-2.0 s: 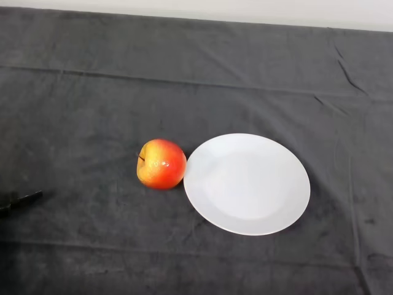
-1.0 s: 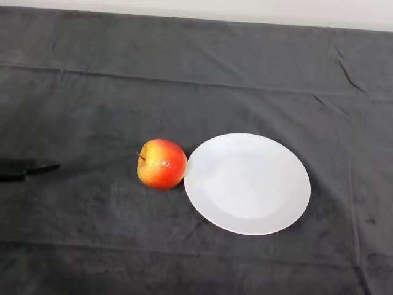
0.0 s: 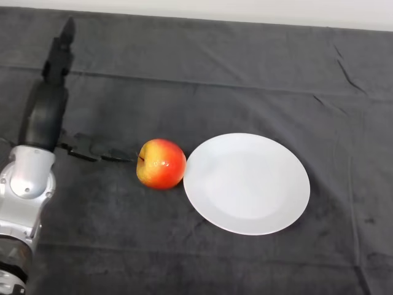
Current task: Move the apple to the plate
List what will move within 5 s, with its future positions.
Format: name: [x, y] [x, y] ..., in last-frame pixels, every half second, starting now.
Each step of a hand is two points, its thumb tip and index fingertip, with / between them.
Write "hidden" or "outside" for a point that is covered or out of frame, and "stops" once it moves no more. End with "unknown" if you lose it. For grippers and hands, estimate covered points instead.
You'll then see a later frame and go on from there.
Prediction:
red and yellow apple: [161, 163] [161, 163] [161, 163] [161, 163] [161, 163] [164, 162] [172, 136] [187, 140] [221, 140] [241, 160] [243, 180]
black robot hand: [133, 159]/[72, 18] [154, 193]/[126, 50] [158, 218]/[147, 85] [163, 216]/[152, 92] [177, 203]/[173, 113] [184, 193]/[192, 139] [190, 167]/[201, 112] [204, 172]/[219, 117] [233, 176]/[259, 120] [247, 199]/[283, 146] [246, 219]/[284, 169]

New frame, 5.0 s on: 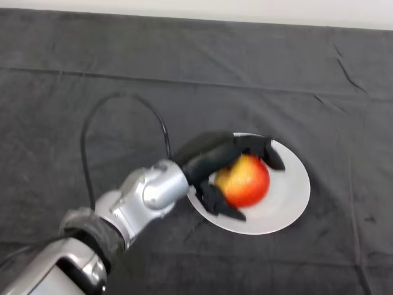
red and yellow apple: [243, 180] [244, 191] [257, 179] [254, 168] [267, 183] [255, 175] [259, 178] [263, 173] [266, 178] stops
black robot hand: [246, 219]/[284, 169] [244, 229]/[286, 184] [239, 229]/[292, 135] [221, 202]/[251, 81] [203, 149]/[190, 13] [141, 107]/[79, 0] [73, 71]/[0, 0] [6, 47]/[0, 0] outside outside outside

